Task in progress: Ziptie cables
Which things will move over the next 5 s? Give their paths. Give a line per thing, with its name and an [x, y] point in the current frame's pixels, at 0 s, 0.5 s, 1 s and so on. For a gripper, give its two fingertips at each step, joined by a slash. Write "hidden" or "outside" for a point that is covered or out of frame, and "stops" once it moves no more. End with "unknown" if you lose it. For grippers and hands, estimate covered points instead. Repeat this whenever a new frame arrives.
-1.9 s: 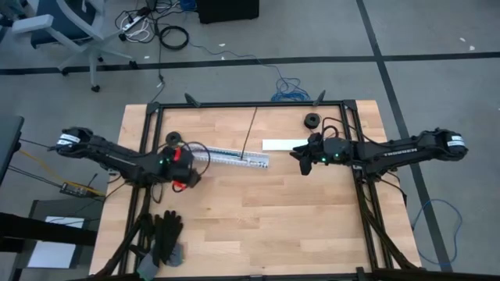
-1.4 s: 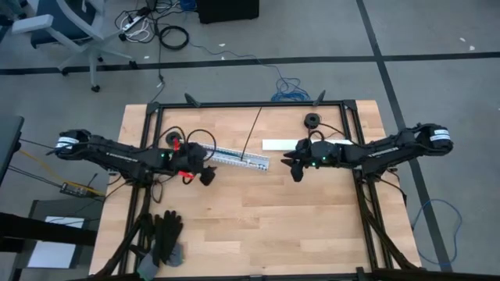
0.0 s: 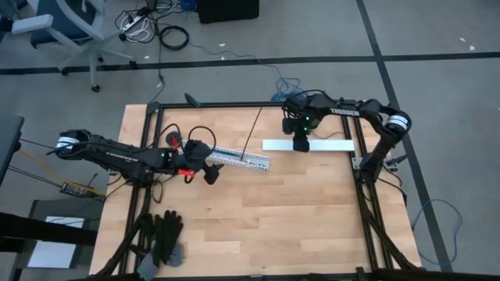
white duct cover strip: [308, 145] [308, 145] [308, 145] [306, 149] [306, 151] [305, 152] [304, 152] [304, 151] [303, 151] [301, 151] [297, 152]
robot's right gripper: [294, 145]/[294, 139] [292, 147]/[290, 136] [291, 150]/[291, 141] [292, 155]/[293, 146] [293, 158]/[291, 149] [292, 160]/[292, 150] [291, 158]/[290, 149] [292, 160]/[290, 147] [291, 161]/[289, 147] [291, 158]/[290, 150] [284, 152]/[284, 144]

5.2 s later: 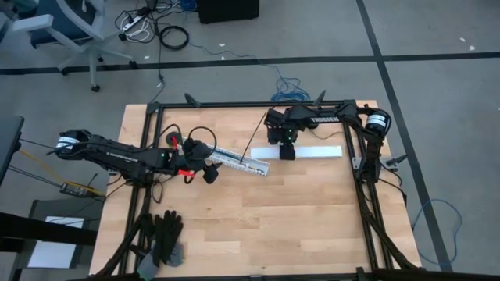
robot's right gripper: [283, 151]/[283, 144] [281, 150]/[281, 147] [282, 155]/[282, 146] [285, 161]/[285, 147] [285, 162]/[285, 148] [286, 162]/[285, 150] [287, 161]/[286, 152] [287, 160]/[286, 152] [284, 159]/[284, 150] [284, 157]/[284, 149] [284, 149]/[286, 141]

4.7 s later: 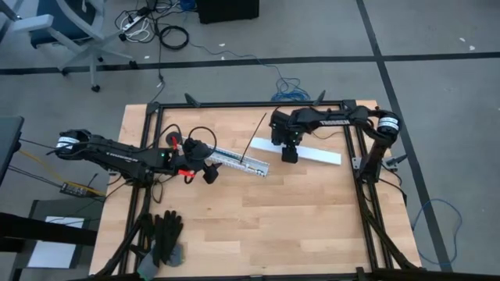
white duct cover strip: [296, 151] [297, 148] [302, 161] [301, 168] [301, 171] [304, 175] [303, 178] [304, 181] [304, 183] [304, 186] [304, 187]
robot's left gripper: [211, 150]/[221, 163] [211, 150]/[221, 163] [211, 150]/[221, 163] [216, 155]/[222, 170] [224, 151]/[231, 166] [221, 155]/[227, 170] [224, 160]/[229, 175] [225, 159]/[231, 174] [226, 159]/[231, 174] [233, 151]/[235, 167] [241, 156]/[240, 172]
robot's right gripper: [284, 154]/[285, 146] [285, 148]/[288, 140] [289, 159]/[294, 151] [288, 168]/[291, 160] [289, 171]/[291, 163] [291, 177]/[293, 168] [292, 181]/[294, 173] [290, 183]/[292, 174] [293, 183]/[295, 174] [292, 182]/[294, 175] [283, 173]/[284, 167]

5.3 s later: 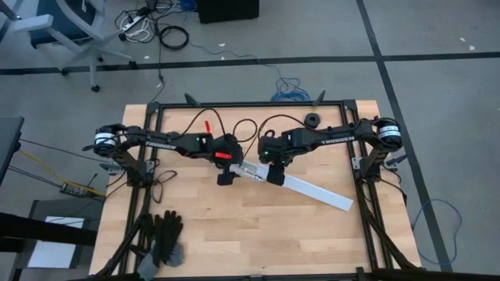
robot's right gripper: [271, 171]/[273, 165] [270, 174]/[272, 169] [274, 171]/[276, 166] [277, 175]/[278, 170] [281, 180]/[282, 180] [279, 176]/[279, 176] [277, 182]/[277, 182] [280, 187]/[280, 187] [281, 179]/[281, 179] [280, 177]/[281, 176] [281, 181]/[282, 178]

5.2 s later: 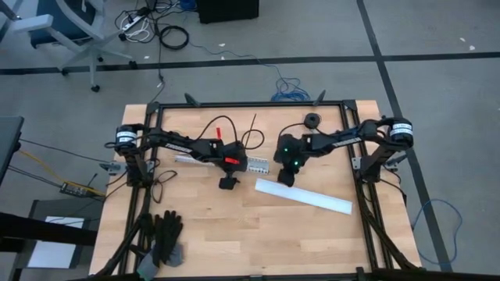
white duct cover strip: [303, 196] [303, 196] [303, 196] [303, 196] [303, 196] [303, 196] [299, 197] [295, 200] [291, 204] [287, 207] [283, 208]
robot's left gripper: [243, 166]/[240, 181] [239, 156]/[239, 172] [242, 165]/[244, 182] [236, 177]/[239, 193] [237, 182]/[240, 198] stops
robot's right gripper: [278, 181]/[279, 178] [274, 173]/[275, 169] [286, 188]/[288, 183] [290, 200]/[291, 196] [289, 199]/[290, 194] [289, 200]/[290, 197] [287, 202]/[288, 198] [286, 204]/[286, 204] [278, 207]/[278, 207] [276, 205]/[276, 205] [272, 205]/[272, 205]

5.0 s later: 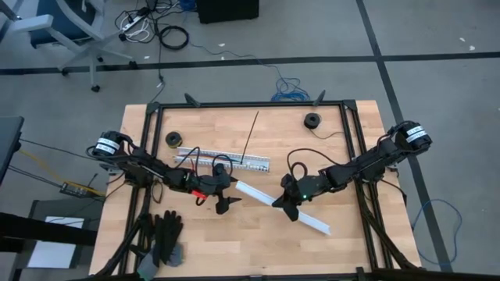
white duct cover strip: [283, 208] [283, 209] [284, 209] [284, 208] [280, 209] [280, 210] [282, 206] [282, 195] [282, 188] [282, 184] [282, 180]
robot's left gripper: [239, 182]/[241, 198] [243, 180]/[245, 197] [246, 179]/[248, 196] [246, 177]/[249, 194] [247, 187]/[246, 204] [247, 194]/[246, 199] [246, 200]/[246, 200] [246, 193]/[246, 193] [247, 189]/[247, 189] [248, 181]/[248, 181] [253, 178]/[253, 178]
robot's right gripper: [272, 205]/[272, 205] [273, 207]/[273, 207] [272, 207]/[272, 207] [272, 207]/[272, 207] [271, 207]/[271, 207] [271, 207]/[271, 207] [271, 206]/[271, 206] [275, 188]/[275, 188] [274, 187]/[274, 183] [275, 188]/[276, 176] [279, 187]/[279, 174]

